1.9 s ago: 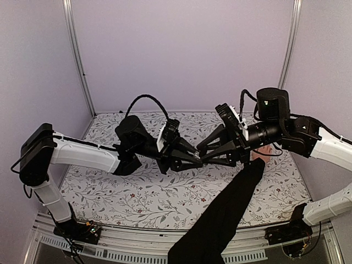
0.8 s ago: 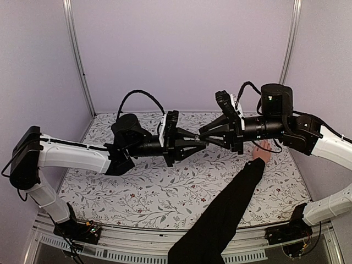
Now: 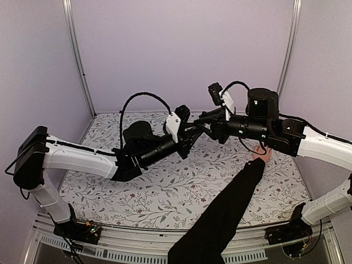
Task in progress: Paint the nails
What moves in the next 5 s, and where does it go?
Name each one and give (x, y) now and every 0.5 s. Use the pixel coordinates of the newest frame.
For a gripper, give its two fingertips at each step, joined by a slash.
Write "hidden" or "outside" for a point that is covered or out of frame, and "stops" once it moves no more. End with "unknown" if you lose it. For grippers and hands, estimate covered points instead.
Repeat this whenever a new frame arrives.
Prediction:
clear nail polish bottle: (198, 128) (200, 137) (200, 153) (201, 160) (201, 156) (200, 146) (197, 132) (198, 126) (199, 127) (202, 132) (202, 148)
black nail polish brush cap: (200, 120) (204, 130) (204, 144) (203, 152) (202, 148) (200, 138) (198, 124) (199, 119) (201, 119) (206, 124) (206, 139)
robot's left gripper: (201, 126)/(204, 129) (204, 134)/(205, 138) (204, 153)/(203, 158) (205, 161)/(202, 165) (205, 158)/(202, 163) (201, 144)/(201, 148) (197, 130)/(199, 134) (199, 125)/(203, 127) (199, 124)/(203, 127) (204, 129)/(207, 132) (207, 151)/(206, 156)
robot's right gripper: (194, 123)/(199, 119) (194, 136)/(203, 123) (203, 152)/(202, 138) (204, 154)/(202, 147) (202, 151)/(201, 147) (198, 137)/(198, 134) (195, 122)/(196, 119) (197, 116)/(200, 114) (199, 115)/(201, 114) (198, 127)/(209, 117) (208, 152)/(206, 131)

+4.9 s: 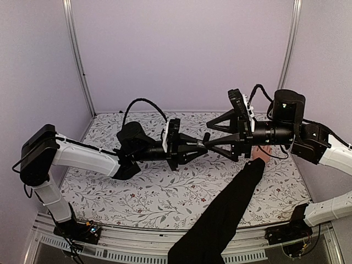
clear nail polish bottle: (202, 146) (201, 156) (201, 162) (203, 160) (201, 147) (199, 133) (200, 125) (201, 126) (205, 132) (206, 148) (202, 167)
black nail polish brush cap: (206, 137) (205, 149) (204, 155) (204, 152) (202, 139) (200, 126) (202, 118) (204, 118) (210, 124) (210, 141) (203, 160)
robot's left gripper: (207, 145)/(207, 150) (207, 161)/(204, 166) (206, 162)/(204, 167) (207, 160)/(205, 165) (204, 147)/(203, 152) (202, 132)/(203, 136) (202, 123)/(205, 126) (202, 122)/(206, 125) (207, 129)/(210, 132) (208, 147)/(209, 152) (204, 168)/(202, 173)
robot's right gripper: (206, 145)/(207, 125) (210, 159)/(204, 141) (204, 161)/(201, 152) (203, 155)/(201, 151) (200, 142)/(199, 138) (198, 126)/(199, 123) (199, 116)/(201, 115) (200, 115)/(203, 114) (200, 124)/(210, 115) (206, 143)/(210, 122) (210, 163)/(204, 146)

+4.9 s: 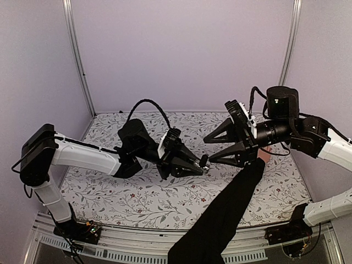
clear nail polish bottle: (202, 167) (201, 170) (201, 170) (199, 161) (199, 143) (199, 134) (197, 130) (197, 132) (198, 133) (198, 133) (203, 125)
black nail polish brush cap: (204, 160) (201, 162) (199, 162) (196, 152) (196, 135) (197, 126) (199, 121) (201, 124) (201, 125) (201, 125) (206, 117)
robot's left gripper: (205, 167)/(202, 172) (204, 170)/(201, 175) (204, 170)/(201, 175) (202, 161)/(200, 166) (202, 144)/(203, 149) (201, 131)/(204, 136) (199, 128)/(202, 131) (199, 130)/(202, 134) (200, 131)/(202, 135) (199, 130)/(203, 136) (194, 126)/(206, 142)
robot's right gripper: (210, 159)/(205, 141) (204, 171)/(197, 157) (199, 166)/(197, 161) (195, 157)/(194, 152) (193, 139)/(193, 134) (193, 124)/(195, 121) (192, 129)/(200, 118) (199, 125)/(206, 116) (198, 127)/(201, 123) (199, 125)/(201, 123) (205, 116)/(207, 114)

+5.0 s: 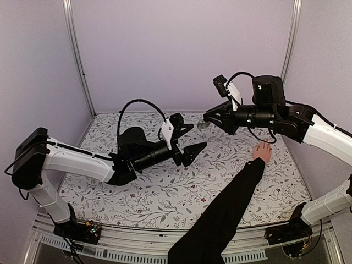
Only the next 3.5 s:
clear nail polish bottle: (203, 125) (202, 129) (191, 145) (187, 156) stops
black nail polish brush cap: (206, 117) (204, 122) (192, 139) (188, 150) stops
robot's left gripper: (193, 126)/(206, 144) (162, 121)/(178, 135) (150, 122)/(166, 133) (149, 122)/(165, 133) (149, 122)/(165, 133) (149, 122)/(164, 133) (142, 121)/(158, 127) (125, 125)/(140, 126)
robot's right gripper: (206, 115)/(208, 113) (205, 118)/(207, 117) (191, 138)/(193, 137) (188, 149)/(190, 148) (186, 150)/(188, 148) (179, 155)/(192, 145) (193, 127)/(208, 120) (241, 121)/(256, 120)

